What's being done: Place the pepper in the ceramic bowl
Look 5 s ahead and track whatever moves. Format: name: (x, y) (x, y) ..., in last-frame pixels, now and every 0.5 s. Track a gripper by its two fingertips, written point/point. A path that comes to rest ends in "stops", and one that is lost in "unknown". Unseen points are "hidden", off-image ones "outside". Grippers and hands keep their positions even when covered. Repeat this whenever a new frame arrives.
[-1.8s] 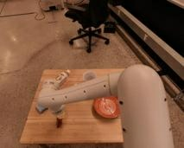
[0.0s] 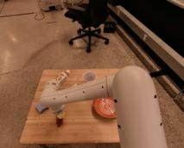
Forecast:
robot's right gripper: (61, 119)/(57, 110) (62, 121)/(55, 107) (62, 120)/(51, 105) (64, 121)/(50, 109) (61, 122)/(49, 114) (58, 121)/(50, 116) (60, 121)/(51, 116) (60, 121)/(51, 116) (61, 122)/(52, 117) (61, 121)/(52, 116) (61, 120)/(52, 115)

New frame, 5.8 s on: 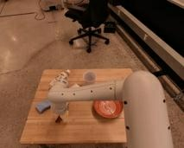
dark red pepper: (60, 117) (61, 116) (61, 116) (61, 116) (61, 116) (61, 116) (61, 116) (62, 117) (61, 117) (62, 117) (65, 114)
robot's right gripper: (65, 121)/(49, 113) (66, 113)/(48, 105) (68, 114)/(51, 107) (66, 116)/(54, 110) (62, 114)/(60, 113) (63, 115)/(58, 112) (65, 115)/(58, 111) (65, 116)/(58, 113) (65, 116)/(58, 113) (66, 116)/(59, 113) (64, 112)/(63, 111)

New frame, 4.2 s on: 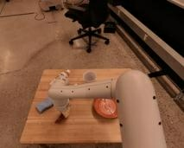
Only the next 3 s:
dark red pepper: (61, 117) (62, 117) (67, 112) (71, 107) (76, 101) (80, 96) (85, 91)
robot's right gripper: (65, 116)/(58, 113) (65, 115)/(60, 113) (65, 110)/(64, 109) (69, 102)/(68, 102) (76, 96)/(75, 95) (80, 92)/(79, 91) (86, 88)/(85, 88)

